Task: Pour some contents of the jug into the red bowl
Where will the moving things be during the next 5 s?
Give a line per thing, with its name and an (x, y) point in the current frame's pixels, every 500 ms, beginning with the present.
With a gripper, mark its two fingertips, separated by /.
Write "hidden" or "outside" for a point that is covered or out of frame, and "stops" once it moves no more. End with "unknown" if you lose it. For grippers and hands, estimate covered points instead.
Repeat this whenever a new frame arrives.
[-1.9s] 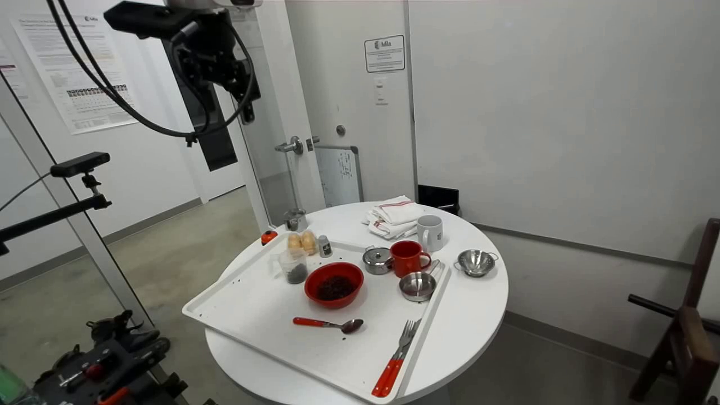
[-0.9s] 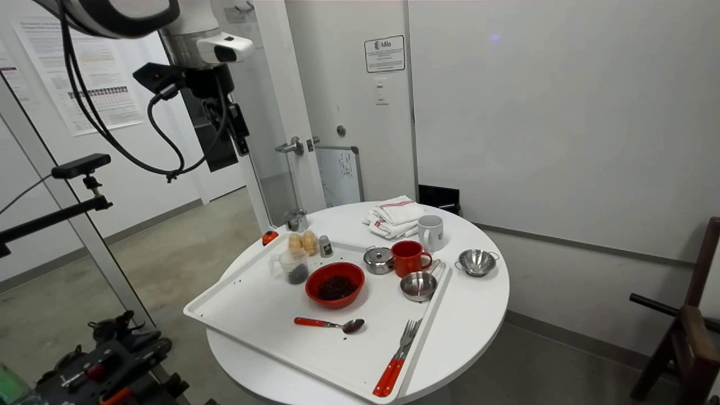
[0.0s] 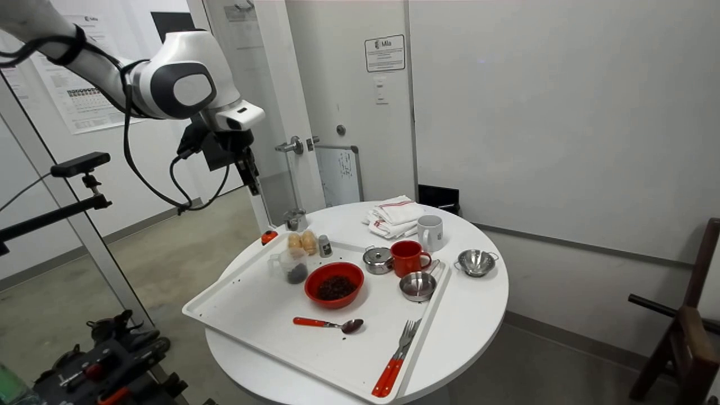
clear plastic measuring jug: (291, 267) (291, 267) (291, 267) (291, 267) (291, 267) (291, 267) (291, 267) (292, 266) (294, 264) (299, 259) (300, 250)
gripper: (259, 193)/(257, 176) (262, 205)/(261, 188) (262, 222)/(262, 208) (261, 233)/(261, 219) (270, 240)/(274, 227) (256, 242)/(257, 231) (261, 256)/(265, 245) (266, 272)/(270, 262) (270, 269)/(271, 265) (277, 262)/(278, 259) (279, 253)/(281, 249)

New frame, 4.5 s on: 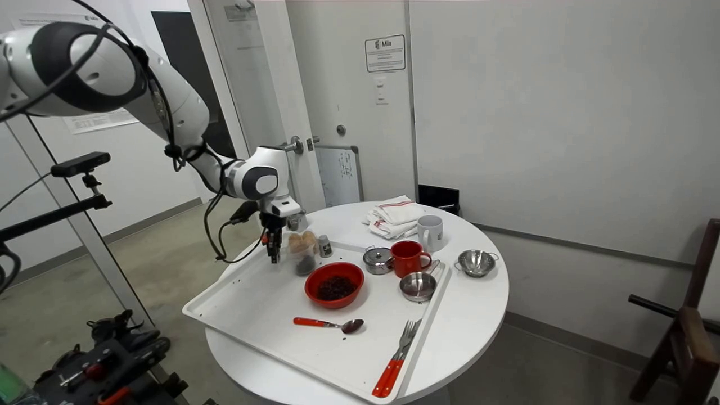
clear plastic measuring jug: (299, 260) (300, 251) (301, 246) (302, 248) (296, 250) (286, 250) (282, 249) (290, 239) (290, 227) (282, 222) (275, 217)
gripper: (276, 263)/(277, 260) (280, 253)/(281, 249) (274, 249)/(274, 245) (278, 249)/(279, 245) (265, 252)/(266, 248) (249, 251)/(249, 246) (252, 250)/(252, 246) (259, 235)/(261, 230) (261, 219)/(263, 214) (249, 215)/(252, 208) (238, 212)/(240, 205)

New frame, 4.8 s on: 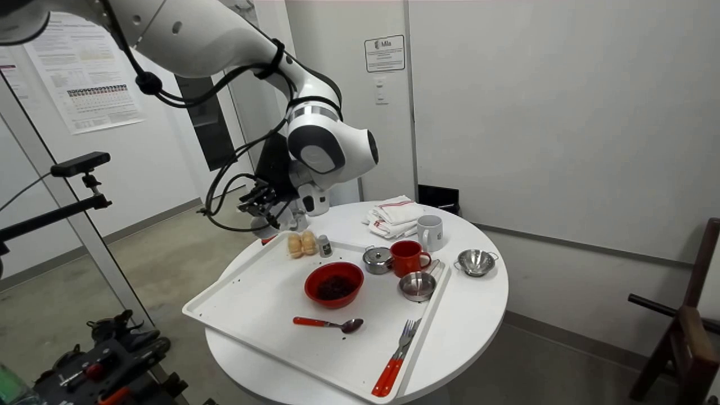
clear plastic measuring jug: (274, 219) (276, 214) (278, 209) (280, 205) (280, 202) (280, 200) (280, 200) (279, 198) (279, 200) (282, 209) (285, 222)
gripper: (239, 212)/(242, 205) (233, 210)/(236, 203) (239, 192)/(244, 186) (256, 179)/(261, 173) (259, 172)/(265, 166) (261, 165)/(267, 159) (262, 161)/(268, 156) (262, 158)/(268, 153) (264, 160)/(270, 154) (262, 179)/(268, 174) (262, 207)/(266, 202)

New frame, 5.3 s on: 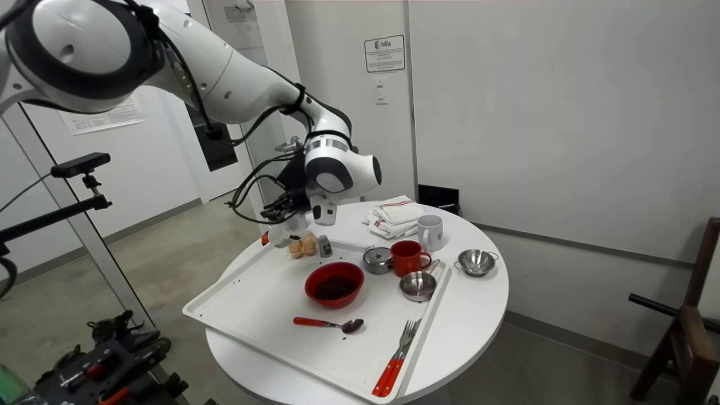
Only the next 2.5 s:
clear plastic measuring jug: (287, 231) (288, 239) (291, 247) (295, 262) (290, 275) (287, 279)
gripper: (261, 217)/(264, 213) (249, 228)/(251, 223) (262, 247)/(264, 242) (268, 264)/(270, 259) (262, 275)/(264, 270) (257, 282)/(262, 270)

